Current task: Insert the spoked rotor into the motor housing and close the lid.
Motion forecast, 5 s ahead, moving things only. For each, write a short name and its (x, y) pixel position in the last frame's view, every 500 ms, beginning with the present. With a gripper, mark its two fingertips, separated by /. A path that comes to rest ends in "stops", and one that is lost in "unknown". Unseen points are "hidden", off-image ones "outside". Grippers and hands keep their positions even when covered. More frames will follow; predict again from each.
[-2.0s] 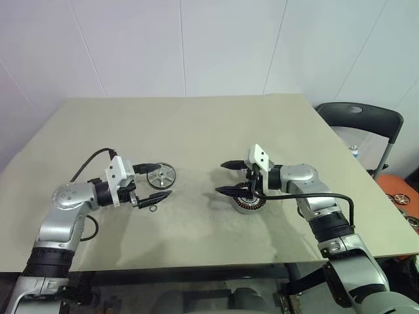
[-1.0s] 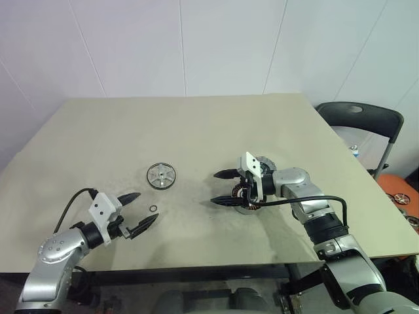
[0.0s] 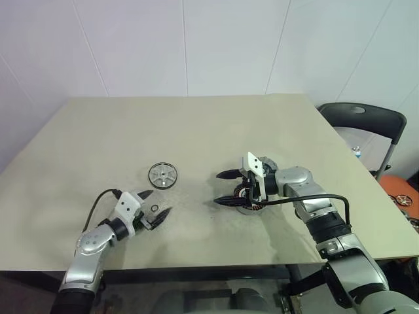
small metal ring: (153, 208) hidden (155, 213) (154, 214) (153, 214) (154, 215) (157, 218) (157, 218) (156, 201) (170, 184) (189, 175)
left gripper: (154, 190)/(172, 207) (156, 203)/(173, 219) (151, 192)/(170, 207) (158, 201)/(175, 218) (160, 204)/(176, 222) (160, 205)/(174, 221) (161, 208)/(171, 218) (163, 210)/(168, 216) (161, 193)/(167, 199) (177, 177)/(180, 184) (198, 169)/(200, 177)
right gripper: (215, 176)/(213, 201) (217, 175)/(214, 200) (218, 176)/(215, 200) (219, 176)/(216, 201) (220, 177)/(217, 201) (220, 177)/(217, 201) (220, 177)/(217, 201) (220, 177)/(217, 201) (217, 174)/(214, 199) (218, 170)/(216, 197) (224, 164)/(224, 192)

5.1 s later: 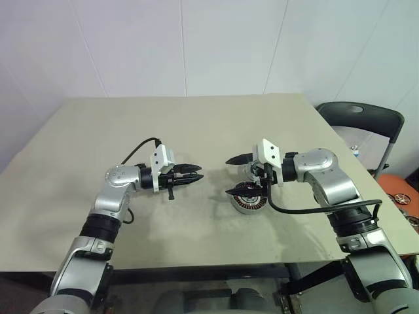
small metal ring: (193, 173) (212, 168) (227, 173) (226, 175) (234, 179) (238, 181) (242, 185) (242, 178) (224, 173) (207, 174) (200, 173)
left gripper: (202, 167)/(204, 176) (222, 163)/(223, 171) (237, 169)/(238, 177) (236, 170)/(238, 178) (244, 174)/(245, 183) (248, 178)/(249, 186) (253, 181)/(253, 189) (252, 174)/(253, 182) (234, 169)/(236, 177) (216, 168)/(219, 177) (208, 167)/(211, 175)
right gripper: (225, 163)/(225, 191) (230, 167)/(227, 195) (247, 156)/(241, 183) (275, 164)/(267, 189) (278, 169)/(268, 194) (278, 171)/(267, 196) (277, 174)/(267, 200) (273, 172)/(262, 198) (255, 168)/(254, 195) (257, 177)/(270, 204) (266, 189)/(284, 212)

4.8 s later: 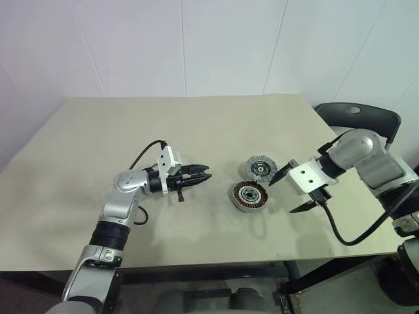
small metal ring: (201, 173) (198, 173) (196, 172) (194, 171) (196, 170) (197, 169) (196, 168) (196, 168) (195, 170) (191, 172) (198, 181)
motor housing with copper coils: (249, 197) (250, 197) (250, 197) (241, 197) (228, 198) (223, 207) (216, 211) (211, 208) (206, 207) stops
round gray motor lid: (261, 169) (261, 169) (262, 169) (243, 167) (220, 167) (213, 179) (208, 179) (206, 175) (209, 175) stops
left gripper: (209, 167)/(212, 175) (206, 167)/(209, 174) (203, 166)/(207, 174) (203, 165)/(206, 173) (204, 164)/(207, 172) (205, 163)/(208, 171) (203, 162)/(206, 170) (203, 162)/(206, 170) (202, 164)/(206, 171) (199, 166)/(202, 174) (206, 175)/(209, 183)
right gripper: (268, 186)/(289, 212) (263, 195)/(276, 212) (257, 203)/(264, 213) (250, 205)/(254, 211) (241, 202)/(243, 209) (238, 211)/(240, 218) (230, 215)/(232, 222) (224, 213)/(226, 220) (221, 206)/(225, 216) (221, 200)/(227, 210) (221, 199)/(227, 208)

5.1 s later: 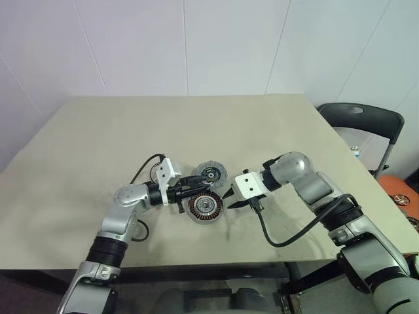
small metal ring: (200, 184) (206, 190) (204, 194) (204, 199) (205, 202) (203, 206) (202, 207) stops
left gripper: (208, 177)/(211, 185) (213, 184)/(217, 191) (211, 188)/(214, 196) (212, 193)/(214, 202) (213, 196)/(216, 204) (211, 198)/(214, 208) (211, 193)/(215, 207) (202, 173)/(209, 188) (183, 170)/(191, 182) (178, 178)/(186, 189) (176, 182)/(184, 193)
right gripper: (221, 199)/(227, 208) (222, 198)/(227, 207) (223, 198)/(227, 207) (223, 198)/(227, 207) (223, 198)/(228, 207) (223, 198)/(228, 207) (225, 198)/(229, 207) (217, 198)/(222, 207) (214, 201)/(218, 209) (202, 208)/(203, 214) (197, 212)/(198, 217)

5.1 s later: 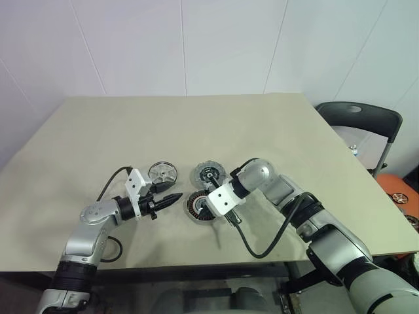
right gripper: (197, 213)/(198, 218) (196, 209)/(197, 213) (195, 207)/(197, 210) (197, 205)/(199, 207) (199, 203)/(201, 206) (201, 204)/(202, 206) (197, 212)/(199, 214) (194, 216)/(196, 219) (195, 216)/(197, 219) (195, 216)/(197, 219) (194, 211)/(196, 214)

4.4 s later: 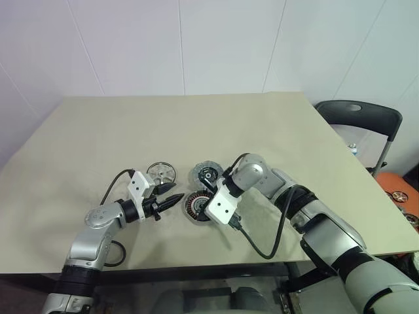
left gripper: (176, 184)/(185, 194) (177, 183)/(185, 194) (178, 183)/(186, 193) (179, 182)/(187, 193) (180, 182)/(189, 192) (180, 180)/(189, 190) (179, 176)/(188, 186) (179, 178)/(187, 188) (177, 179)/(186, 189) stops
right gripper: (196, 217)/(198, 220) (194, 212)/(196, 215) (192, 208)/(194, 211) (193, 204)/(195, 207) (193, 202)/(195, 204) (192, 198)/(194, 200) (196, 206)/(198, 208) (194, 204)/(196, 207) (196, 205)/(198, 208) (194, 206)/(196, 209) (190, 202)/(192, 205)

